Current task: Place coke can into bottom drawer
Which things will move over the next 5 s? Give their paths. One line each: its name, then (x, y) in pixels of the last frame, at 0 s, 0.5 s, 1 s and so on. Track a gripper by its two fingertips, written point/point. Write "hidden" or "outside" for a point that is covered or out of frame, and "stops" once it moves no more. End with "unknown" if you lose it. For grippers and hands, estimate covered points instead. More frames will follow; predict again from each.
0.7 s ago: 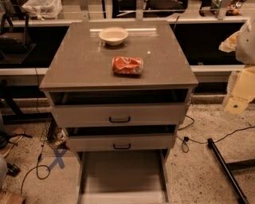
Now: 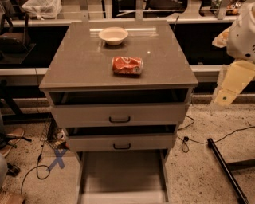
red coke can: (127, 66) (127, 66) (127, 66) (127, 66) (127, 66) (127, 66) (127, 66) (131, 66) (146, 73) (161, 86) (169, 105)
robot gripper with yellow fingers: (216, 108)/(214, 98) (179, 85)/(178, 77) (151, 76)/(151, 69) (133, 75)/(133, 67) (124, 77)/(125, 66) (123, 76)/(125, 65) (125, 76)/(128, 66) (130, 77)/(132, 67) (145, 85)/(147, 74) (159, 98)/(161, 86) (167, 116)/(169, 104)

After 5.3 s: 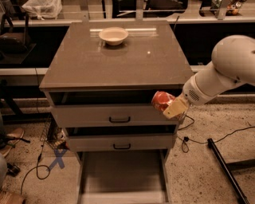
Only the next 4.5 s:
red coke can: (169, 106) (163, 123) (154, 139) (145, 150) (141, 157) (137, 164) (132, 172) (126, 179) (119, 183) (116, 180)
robot gripper with yellow fingers: (166, 116)/(168, 104) (162, 134)/(163, 122) (153, 149)/(154, 138) (145, 161)/(146, 149) (140, 166)/(141, 155) (135, 173)/(137, 162) (130, 180)/(132, 170) (124, 186)/(126, 177) (117, 190)/(119, 181) (114, 186)/(116, 178)

